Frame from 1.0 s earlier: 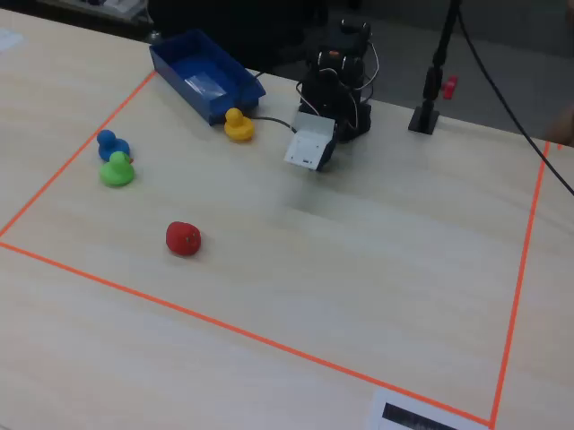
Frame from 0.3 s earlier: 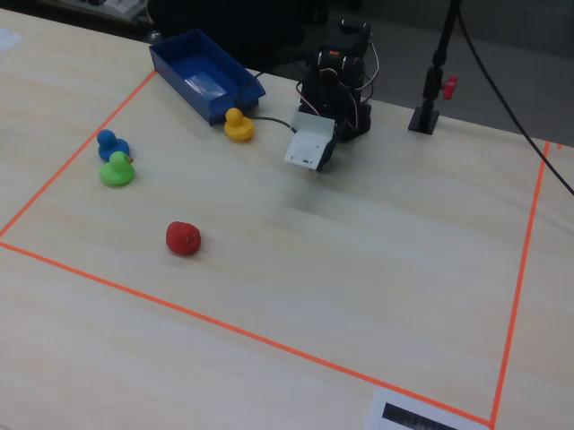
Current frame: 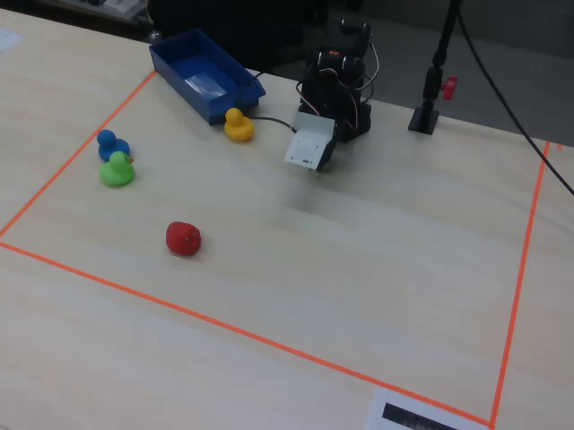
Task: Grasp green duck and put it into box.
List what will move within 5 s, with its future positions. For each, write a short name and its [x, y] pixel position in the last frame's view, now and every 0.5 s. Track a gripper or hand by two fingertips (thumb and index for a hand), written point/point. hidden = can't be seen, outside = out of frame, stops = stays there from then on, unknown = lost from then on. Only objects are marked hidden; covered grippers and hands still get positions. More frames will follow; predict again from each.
black robot gripper: [313, 168]/[319, 170] [313, 168]/[319, 170] [313, 168]/[319, 170] [312, 169]/[319, 172] [218, 155]/[228, 161] [112, 135]/[123, 149] [110, 142]/[118, 164] [111, 149]/[119, 175] [113, 156]/[125, 182] [110, 157]/[119, 181] [109, 156]/[113, 171]
human hand: outside outside outside outside outside outside [560, 209]/[571, 219] [555, 214]/[568, 225] [548, 224]/[563, 235] [542, 225]/[557, 237] [548, 215]/[563, 225]

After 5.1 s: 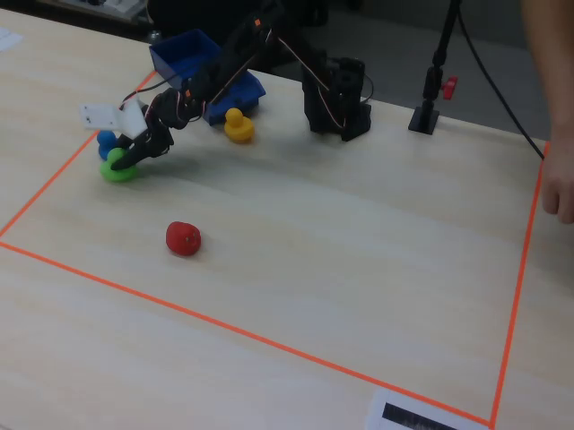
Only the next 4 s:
green duck: [117, 167] [112, 104] [203, 8] [218, 49] [207, 70] [218, 77] stops
black robot gripper: [109, 156]/[112, 168] [103, 96]/[104, 106] [192, 2]/[194, 9] [211, 44]/[209, 51] [201, 66]/[198, 73] [205, 69]/[197, 80] [243, 107]/[241, 114] [281, 145]/[286, 148] [304, 168]/[312, 168]

